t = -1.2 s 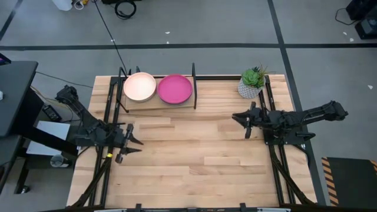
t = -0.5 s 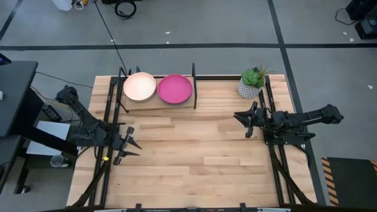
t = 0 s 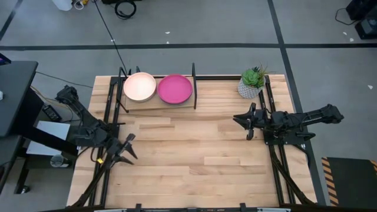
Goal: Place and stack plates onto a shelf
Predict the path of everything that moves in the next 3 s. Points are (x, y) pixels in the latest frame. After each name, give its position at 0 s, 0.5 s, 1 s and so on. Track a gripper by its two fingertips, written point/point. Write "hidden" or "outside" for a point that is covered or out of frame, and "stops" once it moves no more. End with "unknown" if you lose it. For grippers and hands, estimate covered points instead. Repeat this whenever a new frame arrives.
robot's left gripper: (137, 160)/(134, 165) (140, 155)/(137, 160) (143, 148)/(141, 154) stops

